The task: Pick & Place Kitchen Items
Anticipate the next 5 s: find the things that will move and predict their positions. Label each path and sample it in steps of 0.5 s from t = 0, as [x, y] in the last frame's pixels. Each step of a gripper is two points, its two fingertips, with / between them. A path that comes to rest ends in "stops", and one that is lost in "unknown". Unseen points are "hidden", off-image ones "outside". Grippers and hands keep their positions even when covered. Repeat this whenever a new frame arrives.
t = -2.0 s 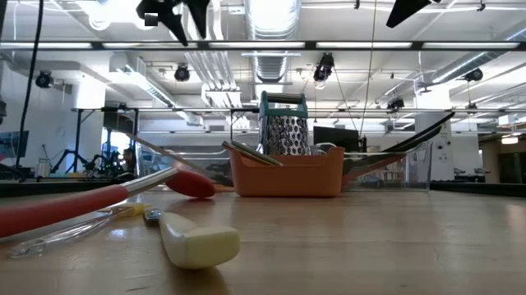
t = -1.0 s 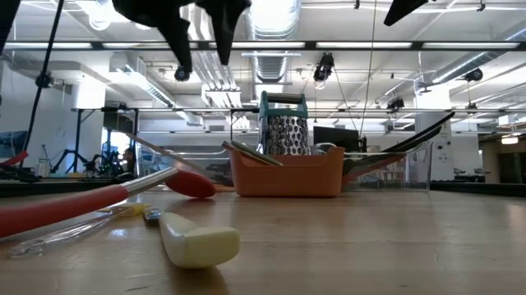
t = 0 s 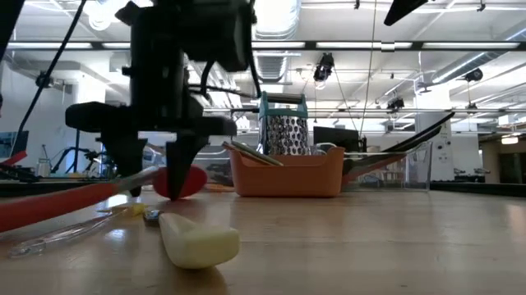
red serving spoon with metal shaft: [104, 192] [110, 157] [117, 123] [203, 72] [274, 33] [291, 18] [298, 6] [269, 10] [269, 10] [270, 11] [315, 7]
robot's left gripper: [134, 187]/[168, 191] [158, 195]/[167, 195] [169, 148]/[177, 147] [247, 36]/[252, 30] outside outside outside outside outside outside outside
robot's right gripper: [386, 24]/[387, 24] [386, 24]/[387, 24] [387, 25]/[388, 25] [385, 24]/[387, 24] outside outside outside outside outside outside outside

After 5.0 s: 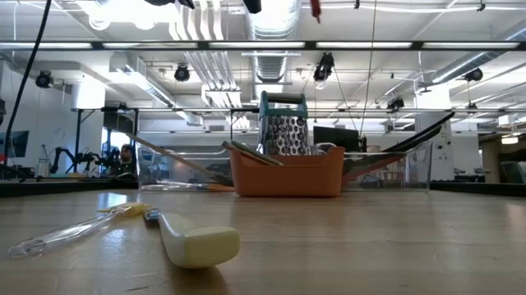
red serving spoon with metal shaft: [315, 7] [395, 23] [388, 61] [384, 92] [387, 111] [389, 129] [390, 141] [388, 148] stops
robot's left gripper: outside outside outside outside outside outside outside outside [282, 7]/outside [252, 25]/outside outside
robot's right gripper: outside [375, 16]/[376, 16] [393, 70]/[391, 69] [387, 97]/[385, 96] [391, 121]/[387, 120] [400, 135]/[397, 134] [396, 139]/[393, 138] [390, 133]/[386, 130] [380, 72]/[384, 72] [391, 18]/[395, 24] outside/[387, 8]

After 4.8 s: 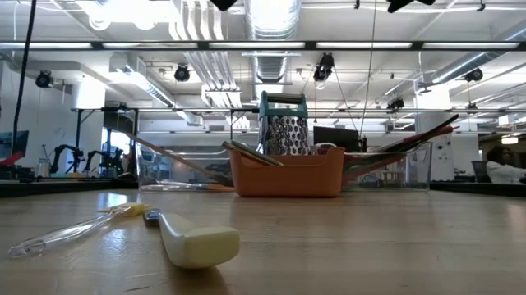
knife with cream handle: [189, 237] [189, 237] [189, 237] [189, 237] [194, 237] [238, 190] hidden hidden [309, 39] [301, 84] [304, 108]
robot's left gripper: outside outside [216, 78]/[125, 68] [215, 185]/[119, 188] [201, 226]/[138, 233] [194, 206]/[178, 208] outside outside [298, 14]/[300, 11] [297, 68]/[299, 66] [300, 95]/[302, 93]
robot's right gripper: [389, 5]/[390, 13] [375, 11]/[376, 18] [363, 9]/[365, 16] [361, 7]/[363, 13] [362, 9]/[363, 13] [361, 9]/[362, 13] outside outside outside stops

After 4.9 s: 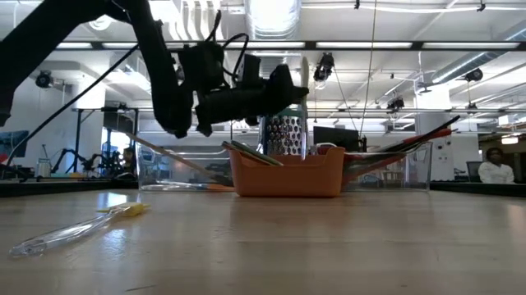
knife with cream handle: [304, 107] [302, 113] [300, 120] [293, 137] [267, 153] [257, 161] stops
robot's left gripper: [300, 87]/[302, 85] [300, 105]/[302, 103] [294, 116]/[298, 113] [289, 114]/[293, 110] [270, 123]/[273, 120] [226, 83]/[228, 78] outside outside [135, 76]/[161, 64] [145, 146]/[166, 139] [118, 187]/[135, 185]

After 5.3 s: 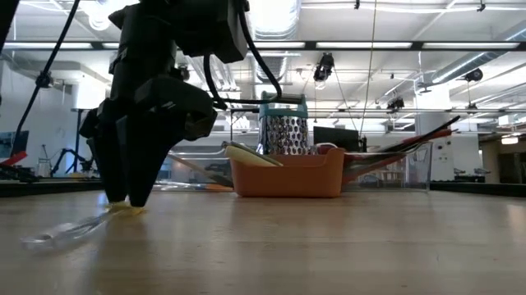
yellow silicone utensil with clear handle: [87, 226] [81, 228] [79, 204] [94, 136] [129, 92] [158, 96] [168, 120] [183, 147] [184, 159] [185, 172] [186, 179]
robot's left gripper: [113, 200]/[131, 199] [111, 213]/[134, 212] [126, 211]/[129, 211] [147, 141]/[149, 140] [176, 94]/[177, 94] [185, 96]/[186, 96] [192, 119]/[192, 119] [209, 143]/[209, 143] [206, 164]/[206, 164] [203, 145]/[206, 147] [257, 13]/[258, 7]

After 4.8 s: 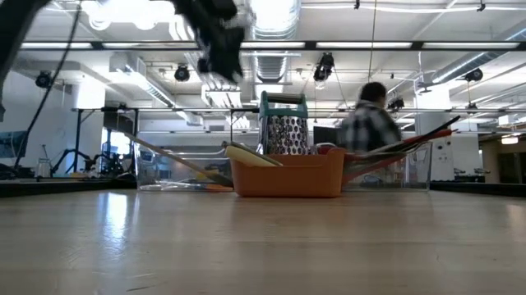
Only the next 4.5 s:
robot's left gripper: [233, 85]/[239, 79] outside outside outside [123, 13]/[122, 13] [130, 52]/[129, 51] [130, 65]/[129, 64] [130, 72]/[129, 71] stops
robot's right gripper: outside outside outside [427, 3]/[427, 3] [429, 30]/[429, 30] [431, 92]/[431, 92] [431, 105]/[431, 106] stops

